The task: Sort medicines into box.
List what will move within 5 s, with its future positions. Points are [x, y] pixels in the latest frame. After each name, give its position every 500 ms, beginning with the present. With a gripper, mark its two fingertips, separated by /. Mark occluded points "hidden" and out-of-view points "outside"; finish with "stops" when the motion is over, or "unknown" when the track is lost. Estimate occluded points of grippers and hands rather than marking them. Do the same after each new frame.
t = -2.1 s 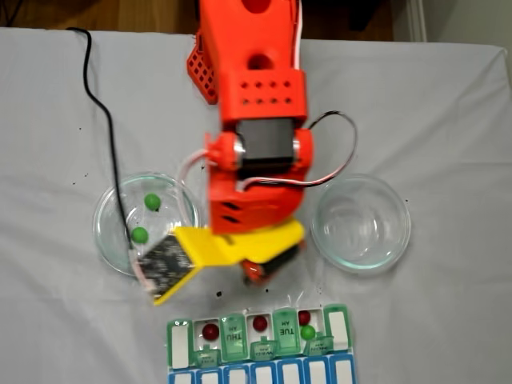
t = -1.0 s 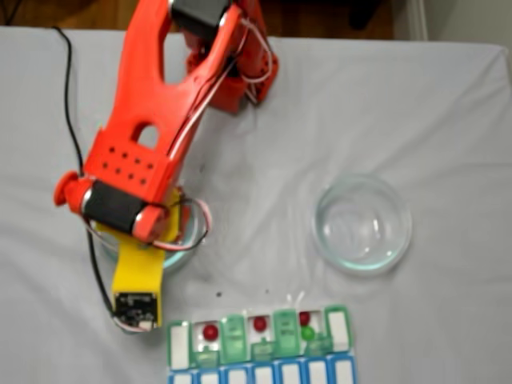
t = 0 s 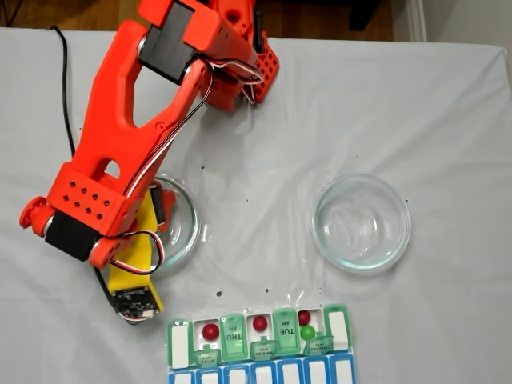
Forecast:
green ball pill: hidden hidden hidden hidden hidden [243, 310] [254, 329] [256, 331] stops
gripper: [155, 195]/[169, 193] [152, 192]/[168, 188] [157, 186]/[166, 184] [160, 204]/[169, 204] [200, 277]/[209, 282] [242, 306]/[249, 313] [247, 322]/[253, 330] [262, 328]/[269, 335] [252, 331]/[260, 340] [239, 315]/[244, 321] [163, 252]/[163, 253]

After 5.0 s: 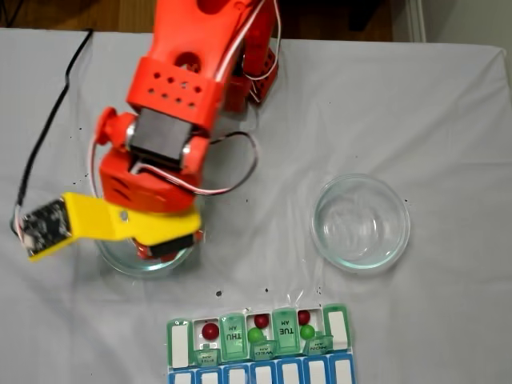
gripper: [163, 252]/[163, 253] [135, 220]/[145, 245] [130, 221]/[142, 246] [132, 228]/[145, 251] [136, 234]/[148, 253] [140, 229]/[150, 246] [147, 224]/[158, 241] [145, 228]/[155, 243] [147, 226]/[151, 234] [152, 228]/[155, 237] [163, 294]/[163, 305]

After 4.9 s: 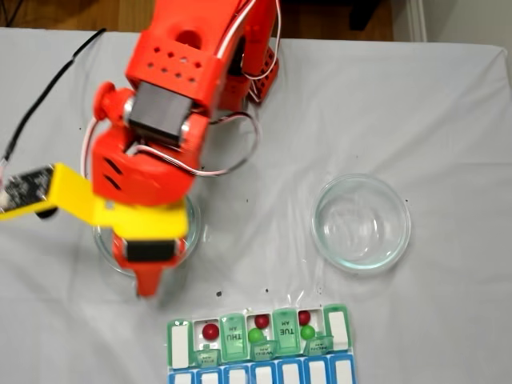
green MON pillbox lid: [319, 345] [319, 345] [319, 345] [319, 345] [319, 345] [319, 345] [319, 344] [316, 338] [312, 330] stops
gripper: [146, 275]/[146, 286] [207, 321]/[209, 332] [196, 348]/[197, 359] [196, 338]/[201, 364] [301, 325]/[302, 326] [342, 375]/[342, 375] [346, 377]/[346, 377] [316, 341]/[316, 341] [308, 311]/[308, 311] [305, 279]/[305, 279] [285, 330]/[285, 330]

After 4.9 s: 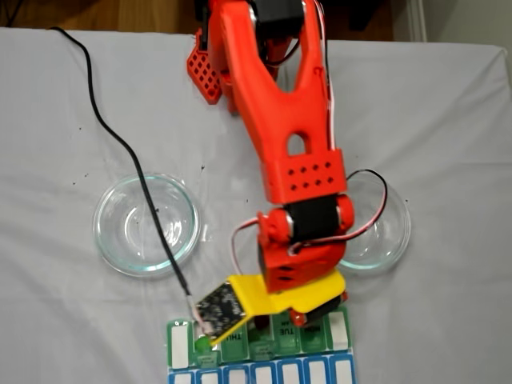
green WED pillbox lid: [263, 350] hidden [263, 348] [262, 343] [261, 338] stops
green FRI pillbox lid: [207, 358] [207, 358] [207, 358] [207, 358] [207, 358] [207, 358] [207, 358] [207, 358] [207, 358] [207, 352] [207, 346]
gripper: [294, 319]/[294, 319] [261, 362]/[261, 362] [263, 354]/[263, 354] [272, 333]/[272, 333] [260, 325]/[260, 325] [265, 305]/[265, 305] [211, 348]/[211, 348] [185, 368]/[185, 368] outside [202, 382]/[202, 382] [208, 341]/[208, 341]

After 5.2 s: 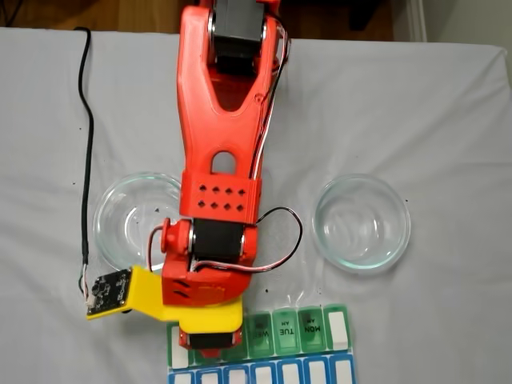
gripper: [208, 343]/[208, 343] [209, 341]/[209, 341] [216, 325]/[216, 325] [216, 320]/[216, 320] [216, 325]/[216, 326] [206, 303]/[206, 303] [215, 288]/[215, 288] [216, 314]/[216, 314] [229, 259]/[229, 259] [245, 186]/[245, 186] [243, 166]/[243, 166]

